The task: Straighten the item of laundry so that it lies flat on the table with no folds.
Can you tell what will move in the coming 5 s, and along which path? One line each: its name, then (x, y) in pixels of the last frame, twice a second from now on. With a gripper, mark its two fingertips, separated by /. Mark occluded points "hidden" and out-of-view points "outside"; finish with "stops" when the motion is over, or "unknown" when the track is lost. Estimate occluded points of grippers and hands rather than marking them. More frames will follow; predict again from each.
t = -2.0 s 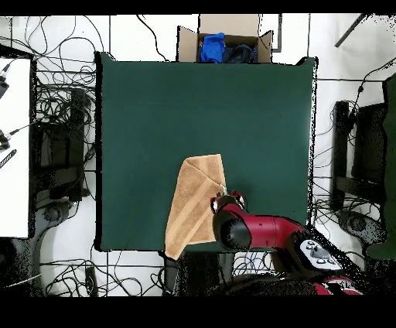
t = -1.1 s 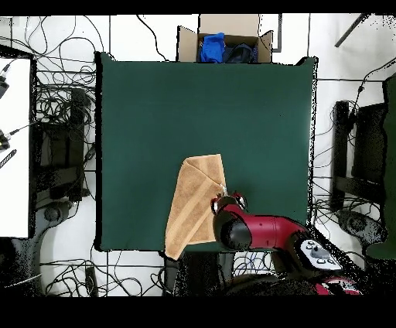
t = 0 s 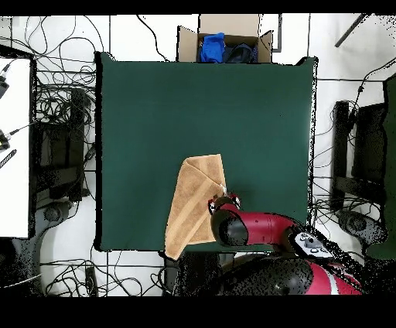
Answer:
tan towel: (197, 205) (199, 205) (199, 205) (199, 205) (200, 204) (201, 203) (201, 201) (200, 201) (200, 201) (202, 200) (204, 200)
gripper: (213, 196)/(223, 193) (213, 195)/(223, 193) (217, 195)/(217, 195) (216, 195)/(216, 195) (217, 194)/(217, 194) (220, 190)/(220, 190) (220, 189)/(220, 189) (211, 192)/(211, 192) (211, 192)/(211, 192) (216, 195)/(216, 195) (213, 198)/(223, 194)

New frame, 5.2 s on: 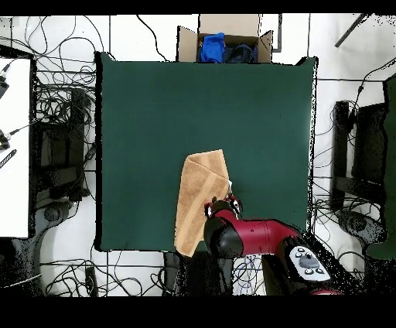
gripper: (213, 198)/(223, 194) (211, 199)/(221, 195) (209, 200)/(219, 197) (211, 199)/(220, 196) (213, 198)/(223, 195) (213, 198)/(223, 195) (210, 198)/(220, 195) (206, 201)/(216, 197) (205, 201)/(215, 198) (210, 201)/(220, 198) (211, 201)/(221, 198)

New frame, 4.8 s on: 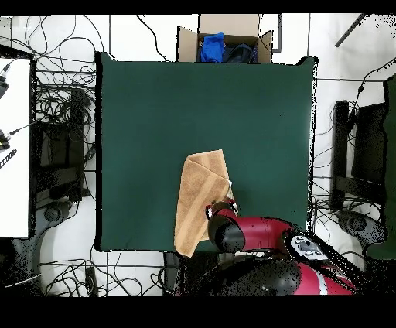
gripper: (211, 201)/(221, 198) (210, 201)/(220, 198) (211, 201)/(220, 198) (210, 201)/(220, 198) (210, 200)/(220, 197) (210, 200)/(220, 197) (209, 200)/(219, 197) (209, 200)/(219, 197) (209, 200)/(219, 197) (210, 200)/(211, 199) (210, 200)/(210, 200)

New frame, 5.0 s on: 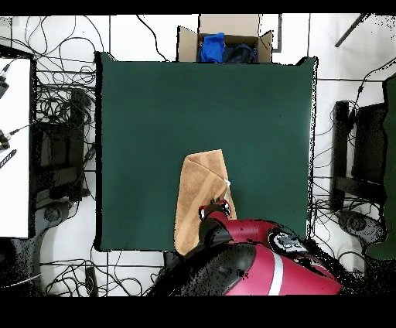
gripper: (210, 200)/(210, 200) (210, 200)/(210, 200) (209, 198)/(209, 198) (203, 195)/(203, 195) (189, 202)/(189, 202) (178, 211)/(178, 211) (176, 213)/(176, 213) (175, 214)/(175, 214) (171, 215)/(171, 215) stops

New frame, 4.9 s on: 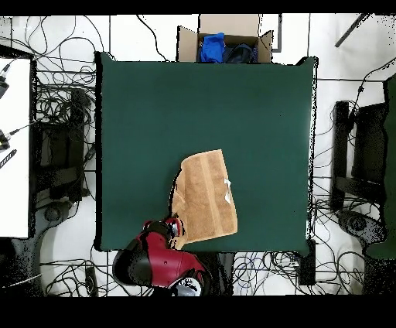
tan towel: (200, 200) (201, 200) (201, 200) (200, 200) (199, 200) (198, 200) (196, 201) (192, 201) stops
gripper: (169, 214)/(169, 214) (169, 213)/(169, 213) (170, 212)/(170, 212) (169, 210)/(169, 210) (164, 211)/(164, 211) (162, 211)/(162, 211) (160, 208)/(160, 208) (150, 203)/(150, 203) (145, 201)/(145, 201) (148, 200)/(148, 200) (149, 203)/(149, 203)

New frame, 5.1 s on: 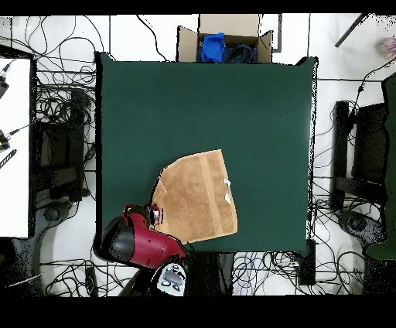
multicoloured cube: (389, 48) (384, 55) stops
gripper: (149, 203)/(149, 203) (139, 201)/(139, 201) (132, 198)/(143, 199) (131, 196)/(142, 197) (156, 188)/(168, 189) (175, 185)/(188, 187) (180, 187)/(192, 188) (179, 191)/(192, 193) (180, 195)/(192, 196) (182, 198)/(194, 200) (192, 197)/(204, 199)

